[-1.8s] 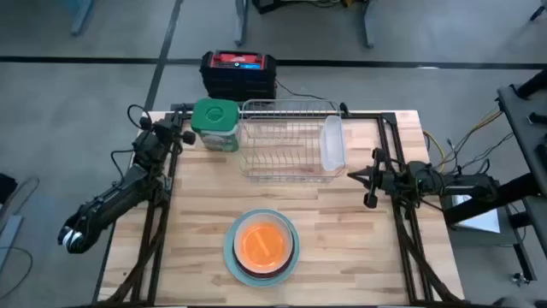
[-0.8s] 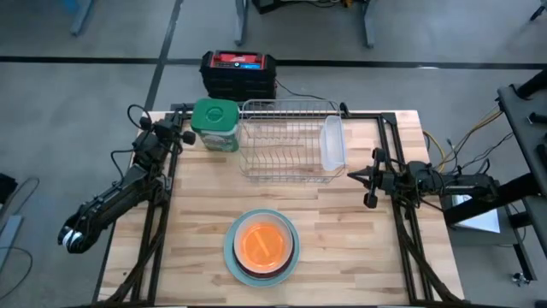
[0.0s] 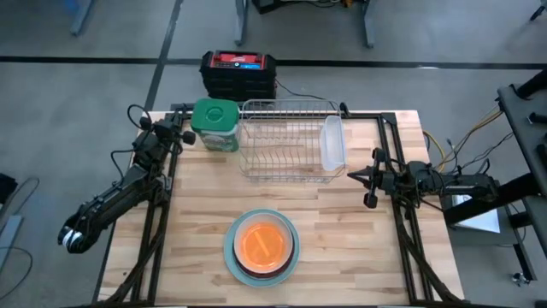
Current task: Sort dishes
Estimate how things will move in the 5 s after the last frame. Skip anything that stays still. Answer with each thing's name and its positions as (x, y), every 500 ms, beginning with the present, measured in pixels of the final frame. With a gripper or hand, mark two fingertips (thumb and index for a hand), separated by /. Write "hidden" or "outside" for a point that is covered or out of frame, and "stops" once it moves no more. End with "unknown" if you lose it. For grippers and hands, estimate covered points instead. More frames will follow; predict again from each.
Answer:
robot's left gripper: (178, 111)/(178, 111) (178, 111)/(178, 111) (178, 111)/(178, 111) (178, 111)/(178, 111) (190, 111)/(190, 111) (206, 141)/(206, 141) (222, 176)/(222, 176) (232, 172)/(232, 172) (236, 177)/(236, 177) (236, 169)/(236, 169) (228, 163)/(228, 163)
robot's right gripper: (347, 175)/(347, 175) (347, 175)/(347, 175) (347, 175)/(347, 175) (347, 175)/(347, 175) (347, 175)/(347, 175) (347, 175)/(347, 175) (350, 170)/(350, 170) (356, 165)/(356, 165) (364, 151)/(364, 151) (330, 160)/(330, 160) (288, 178)/(288, 178)

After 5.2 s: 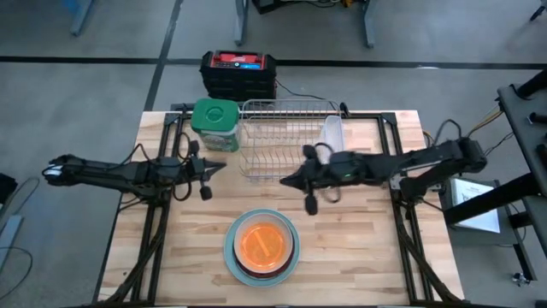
robot's left gripper: (225, 165)/(225, 165) (215, 158)/(215, 158) (208, 149)/(208, 149) (210, 151)/(210, 151) stops
robot's right gripper: (277, 186)/(277, 186) (263, 197)/(263, 197) (257, 213)/(257, 213) (255, 220)/(255, 220) (254, 222)/(254, 217) (255, 229)/(256, 221) (256, 230)/(257, 222) (256, 229)/(257, 221) (257, 228)/(257, 221) (257, 223)/(257, 223) (254, 218)/(254, 218)

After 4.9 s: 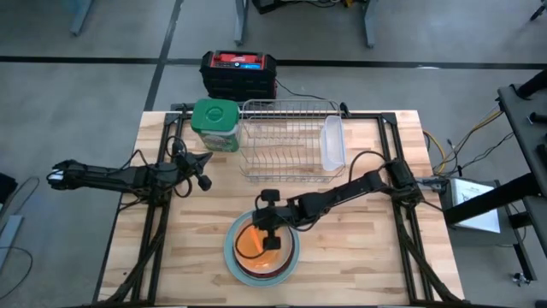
small orange plate: (256, 245) (256, 235) (254, 221) (259, 195) (267, 140) (263, 119) (259, 118) (257, 123) (257, 127) (256, 130) (256, 133)
robot's left gripper: (212, 153)/(212, 153) (215, 155)/(215, 155) (218, 160)/(218, 160) (219, 159)/(219, 159) (219, 159)/(219, 159) (219, 155)/(219, 155) (214, 147)/(214, 147) (212, 144)/(212, 144) stops
robot's right gripper: (255, 220)/(255, 220) (255, 214)/(255, 214) (256, 207)/(256, 207) (266, 173)/(266, 173) (274, 126)/(274, 126) (265, 112)/(265, 112) (256, 123)/(256, 123) (254, 133)/(254, 133) (254, 139)/(254, 139) (254, 141)/(254, 141) (256, 143)/(256, 143)

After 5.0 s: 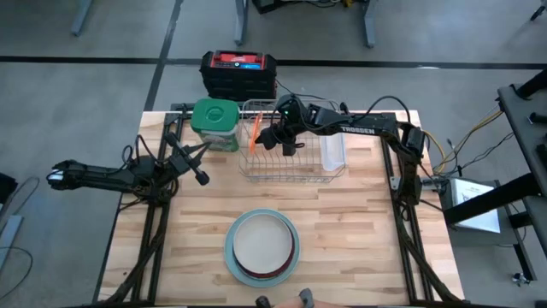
small orange plate: (256, 133) (255, 136) (255, 138) (255, 139) (255, 139) (254, 141) (253, 142) stops
robot's left gripper: (211, 142)/(211, 142) (211, 143)/(211, 143) (211, 143)/(211, 143) (211, 143)/(211, 143) (212, 143)/(212, 143) (212, 143)/(212, 143) (212, 143)/(212, 143) (212, 143)/(212, 143) (224, 161)/(224, 161) (240, 192)/(240, 192) (238, 218)/(238, 218)
robot's right gripper: (256, 143)/(256, 143) (256, 146)/(256, 146) (255, 148)/(255, 148) (255, 148)/(255, 148) (255, 148)/(255, 148) (254, 147)/(254, 147) (252, 145)/(250, 145) (248, 128)/(246, 126) (257, 110)/(257, 106) (277, 137)/(277, 135) (287, 163)/(286, 161)

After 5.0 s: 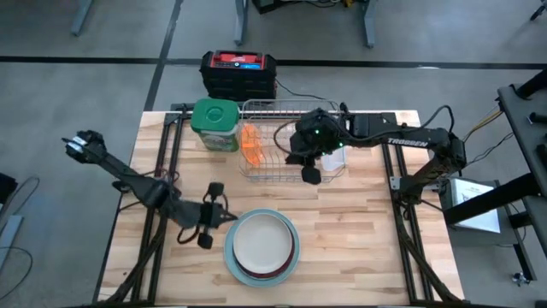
white plate: (262, 243) (262, 243) (262, 243) (262, 243) (263, 243) (264, 243) (267, 243) (274, 242) (281, 222) (283, 194) (281, 156)
robot's left gripper: (238, 218)/(238, 218) (231, 243)/(231, 243) (233, 249)/(233, 249) (234, 246)/(234, 246) (233, 245)/(233, 245) (234, 245)/(234, 245) (236, 243)/(236, 243) (238, 243)/(238, 243) (239, 248)/(239, 248) (233, 230)/(233, 230) (226, 215)/(226, 215)
robot's right gripper: (287, 163)/(286, 161) (298, 206)/(298, 204) (297, 217)/(298, 213) (293, 226)/(296, 218) (289, 230)/(292, 222) (283, 229)/(286, 221) (280, 219)/(281, 218) (275, 213)/(275, 213) (277, 203)/(277, 203) (288, 163)/(288, 163) (286, 139)/(286, 139)

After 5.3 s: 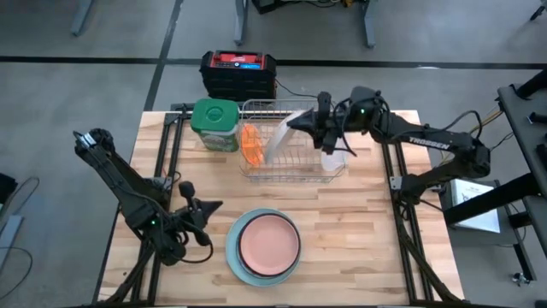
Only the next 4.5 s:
white plate: (283, 137) (271, 131) (260, 126) (260, 126) (260, 128) (260, 128) (260, 128) (260, 129) (259, 132) (259, 135)
human hand: outside outside (284, 291)/(280, 305) (277, 286)/(275, 302) (275, 286)/(274, 302) (275, 286)/(273, 302) (275, 285)/(273, 302) (274, 284)/(271, 302) (270, 280)/(266, 304) (268, 278)/(264, 303)
robot's right gripper: (288, 124)/(288, 124) (274, 117)/(274, 117) (261, 118)/(261, 118) (259, 122)/(259, 122) (260, 125)/(260, 125) (261, 125)/(261, 125) (261, 125)/(261, 125) (259, 126)/(259, 126) (257, 129)/(257, 129) (256, 131)/(256, 131)

